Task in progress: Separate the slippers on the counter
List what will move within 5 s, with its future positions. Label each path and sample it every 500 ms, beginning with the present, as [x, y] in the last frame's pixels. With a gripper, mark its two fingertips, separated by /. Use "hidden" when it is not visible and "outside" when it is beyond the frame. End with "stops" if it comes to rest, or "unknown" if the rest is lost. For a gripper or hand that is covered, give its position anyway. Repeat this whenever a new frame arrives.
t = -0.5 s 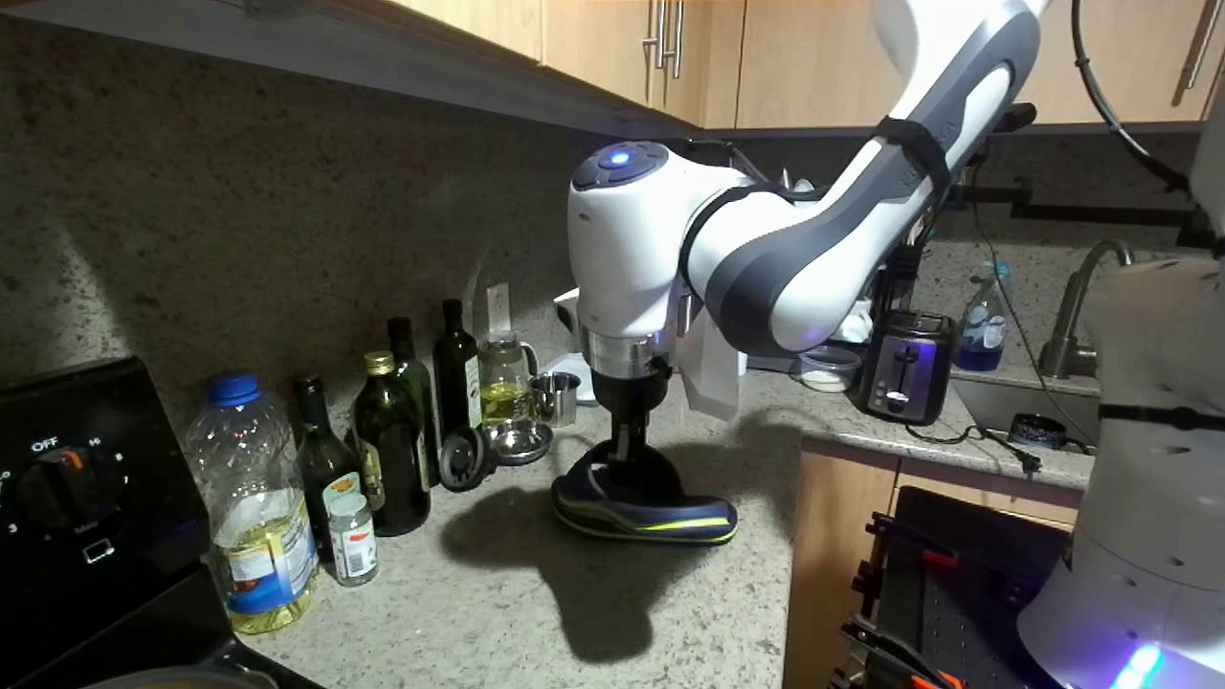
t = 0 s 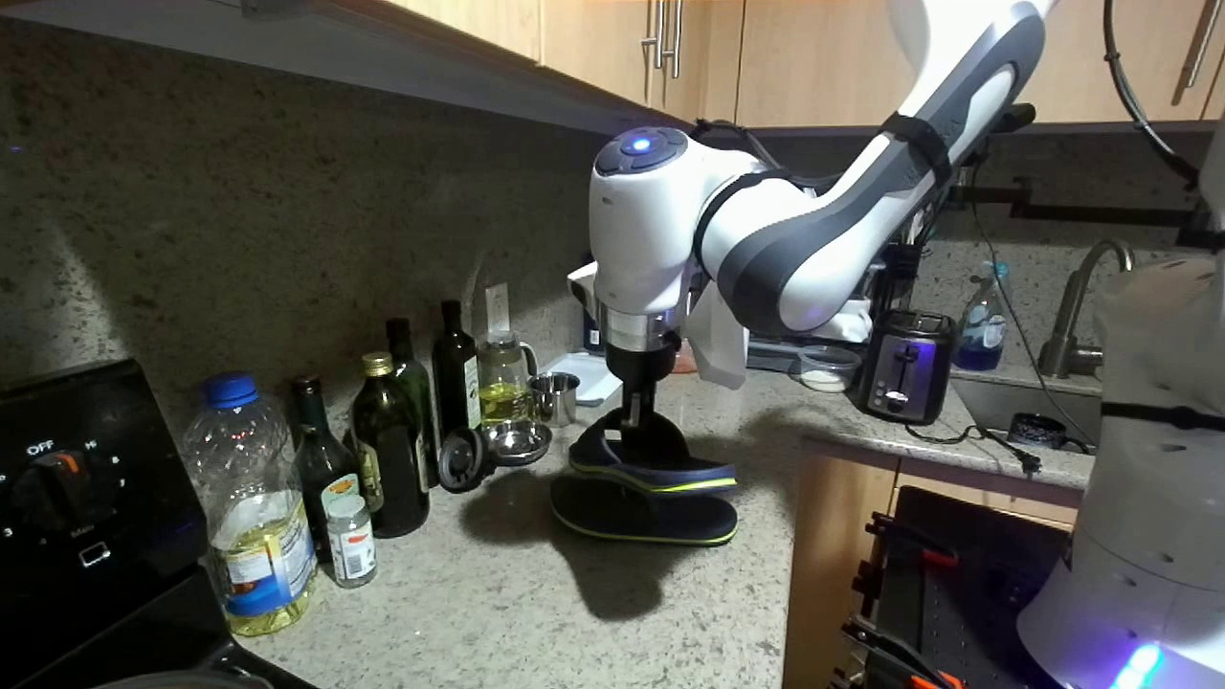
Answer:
navy slipper with yellow trim: [647, 457] [646, 444] [646, 431] [649, 418] [669, 402] [684, 423] [683, 425] [671, 414] [663, 422] [659, 439] [665, 442]
gripper: [638, 429]/[638, 434] [637, 434]/[637, 440] [612, 415]/[614, 420] [619, 396]/[621, 401] [639, 377]/[641, 382] [653, 399]/[655, 403] [653, 402]/[655, 407] [633, 392]/[636, 396] [628, 398]/[631, 402] [629, 424]/[631, 429] [637, 421]/[640, 425]

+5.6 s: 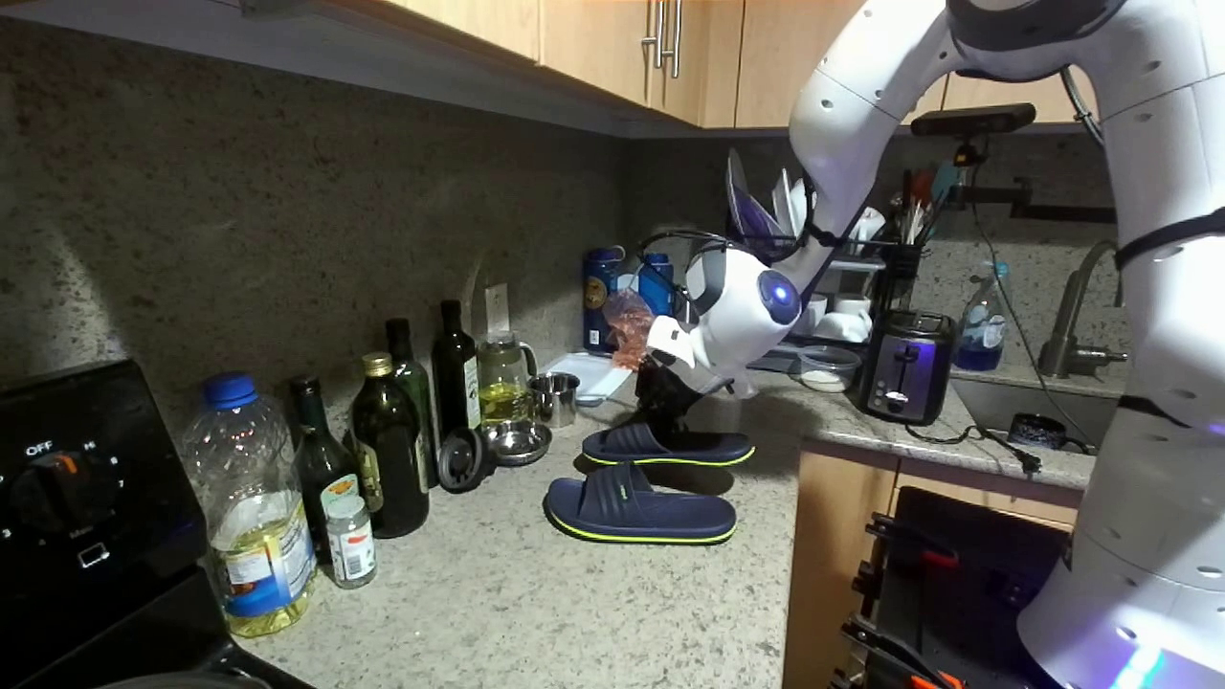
navy slipper with yellow trim: [664, 446] [663, 459] [660, 465] [661, 466] [664, 450] [657, 462] [642, 472] stops
gripper: [637, 422]/[639, 427] [636, 435]/[638, 439] [630, 445]/[632, 450] [635, 445]/[638, 450] [633, 427]/[636, 432] [631, 437]/[634, 442] [620, 416]/[639, 445] [619, 394]/[651, 440] [642, 419]/[676, 468] [657, 429]/[685, 484] [685, 420]/[701, 480]

